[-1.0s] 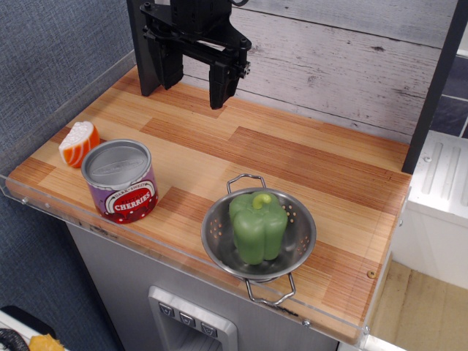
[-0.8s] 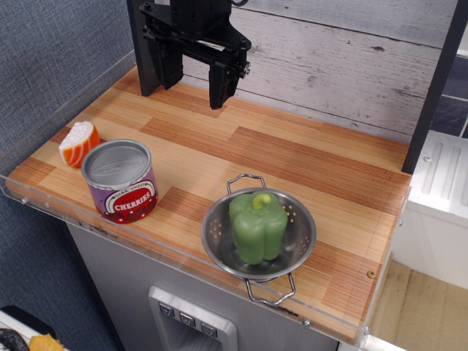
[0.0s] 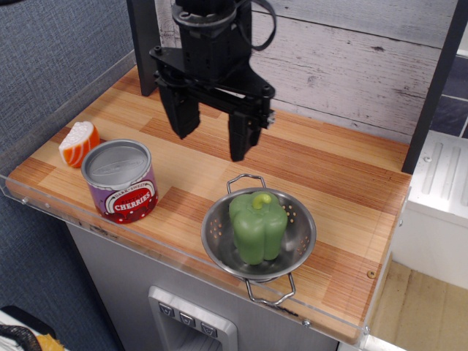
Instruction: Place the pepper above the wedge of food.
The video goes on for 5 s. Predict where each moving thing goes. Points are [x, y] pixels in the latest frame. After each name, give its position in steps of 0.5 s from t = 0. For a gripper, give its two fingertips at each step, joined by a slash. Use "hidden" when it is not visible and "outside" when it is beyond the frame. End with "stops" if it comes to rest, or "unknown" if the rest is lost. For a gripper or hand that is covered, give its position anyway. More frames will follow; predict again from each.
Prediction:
green bell pepper: [258, 227] [258, 227] [258, 227] [258, 228] [257, 228] [257, 207] [243, 162] [212, 127] [182, 91] [166, 98] [153, 104]
black robot gripper: [186, 135]/[238, 159] [219, 156]/[271, 187] [238, 185]/[287, 222] [249, 196]/[283, 223] [252, 200]/[266, 210] [236, 172]/[250, 180] [212, 127]/[226, 134] [190, 97]/[202, 103] [167, 67]/[178, 72] [154, 72]/[165, 78] [141, 78]/[151, 83]

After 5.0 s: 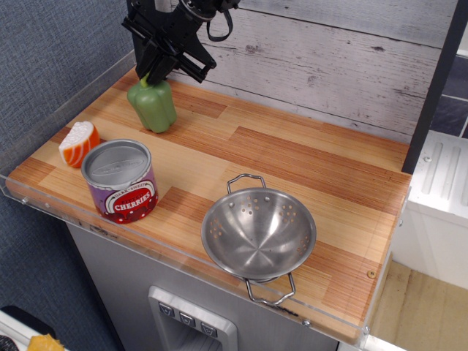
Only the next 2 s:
green bell pepper: [153, 104] [145, 101] [135, 101] stops
black robot gripper: [141, 78]/[151, 83] [133, 68]/[157, 82] [119, 54]/[165, 81] [119, 47]/[168, 69] [123, 50]/[176, 66]

